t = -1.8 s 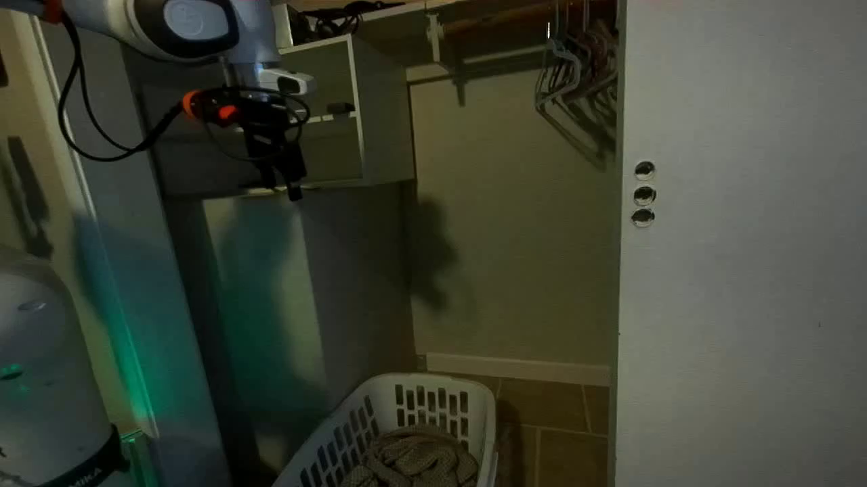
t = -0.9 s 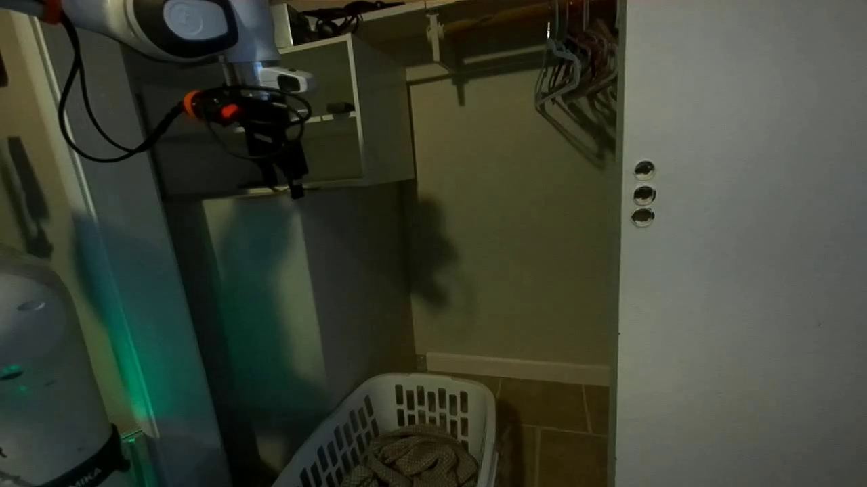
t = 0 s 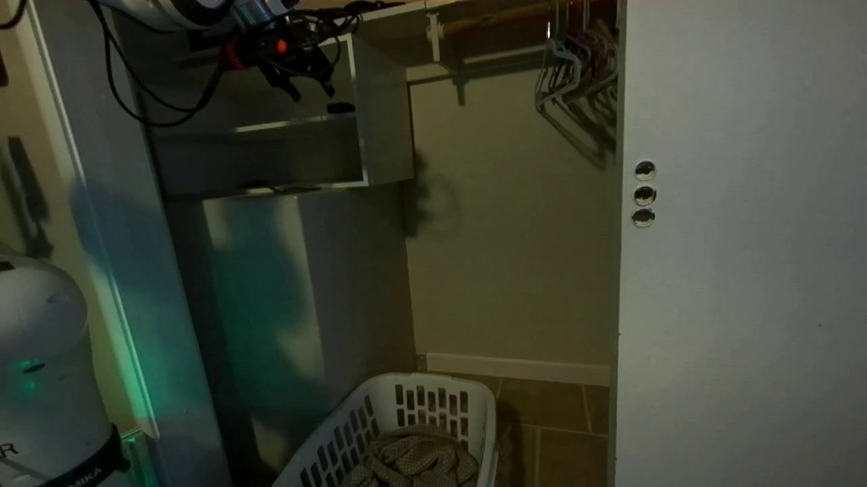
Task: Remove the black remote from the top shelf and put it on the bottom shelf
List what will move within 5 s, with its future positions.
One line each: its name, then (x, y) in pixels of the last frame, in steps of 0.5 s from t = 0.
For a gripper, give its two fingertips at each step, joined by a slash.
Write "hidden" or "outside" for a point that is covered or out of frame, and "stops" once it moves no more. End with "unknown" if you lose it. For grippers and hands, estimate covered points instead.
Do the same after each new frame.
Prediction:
robot gripper: (298, 99)/(332, 95) (302, 92)/(336, 87) (301, 95)/(334, 90) (299, 97)/(332, 94) (305, 100)/(335, 98) (311, 102)/(339, 101) (317, 104)/(343, 104) (312, 107)/(344, 106) (315, 107)/(347, 105) (318, 110)/(349, 106) (326, 109)/(347, 107)

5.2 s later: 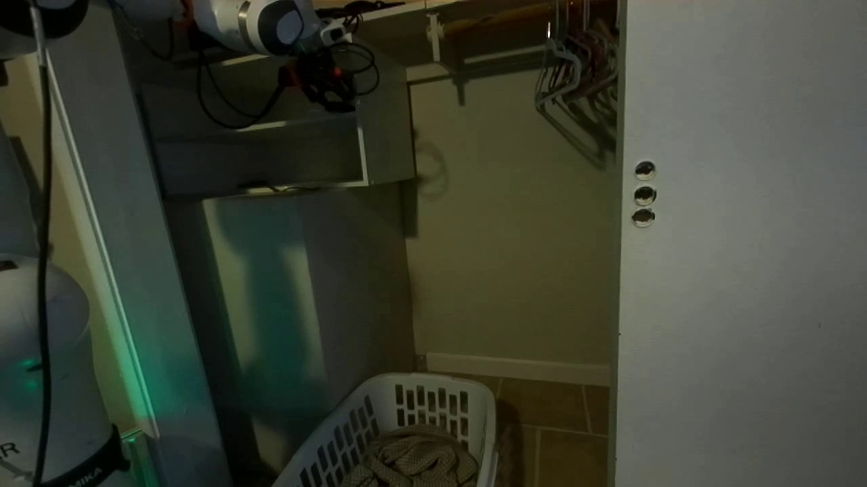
black remote: (340, 107) (340, 107) (339, 101) (332, 101) (325, 101) (318, 101) (308, 103) (299, 108) (299, 103) (300, 97) (301, 91)
robot gripper: (331, 108)/(345, 107) (332, 108)/(344, 106) (329, 104)/(341, 100) (318, 104)/(333, 99) (307, 103)/(326, 98) (298, 104)/(319, 97) (290, 108)/(310, 100) (280, 113)/(301, 104) (280, 108)/(303, 98) (280, 102)/(304, 93) (280, 97)/(304, 87)

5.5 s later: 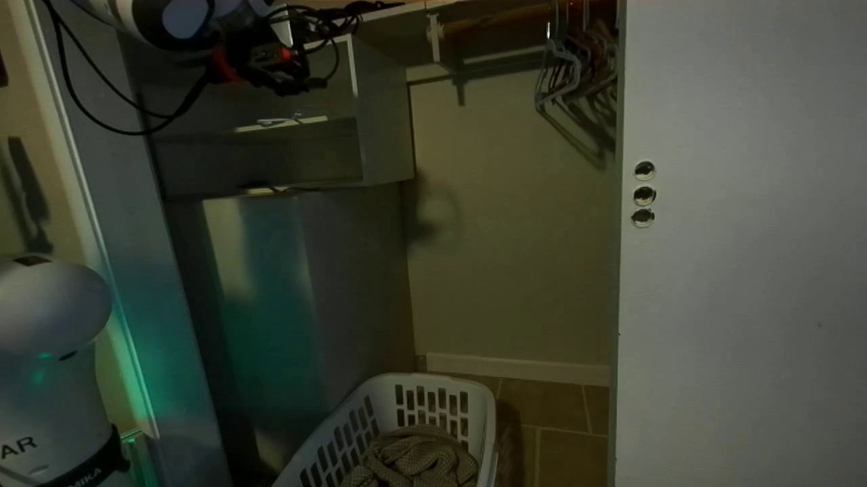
black remote: (302, 85) (317, 99) (317, 120) (315, 136) (320, 146) (329, 146) (333, 150) (339, 156) (343, 163) (345, 169) (345, 172)
robot gripper: (280, 92)/(305, 82) (291, 105)/(317, 96) (289, 124)/(314, 116) (289, 140)/(313, 132) (297, 148)/(318, 141) (309, 149)/(329, 142) (315, 152)/(334, 146) (322, 157)/(340, 152) (327, 165)/(344, 159) (328, 170)/(346, 165) (328, 173)/(348, 168)

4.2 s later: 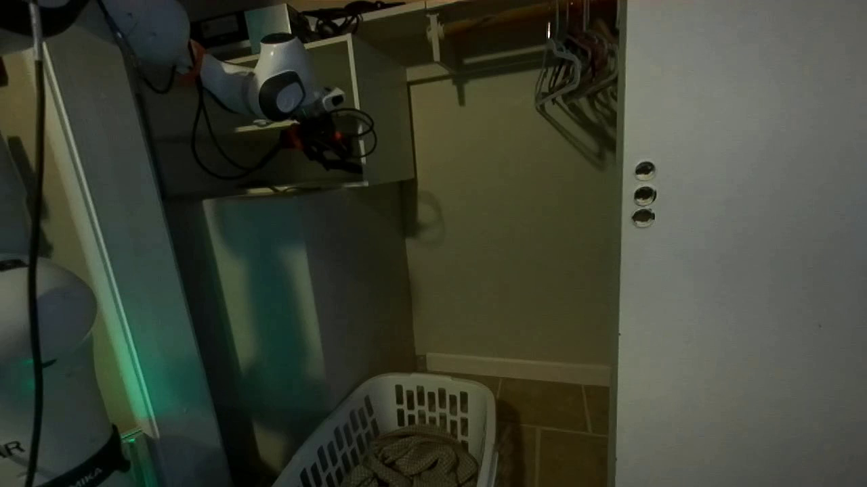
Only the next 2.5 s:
robot gripper: (328, 168)/(345, 162) (329, 171)/(346, 166) (326, 171)/(351, 167) (313, 162)/(346, 160) (289, 149)/(324, 148) (275, 142)/(312, 142)

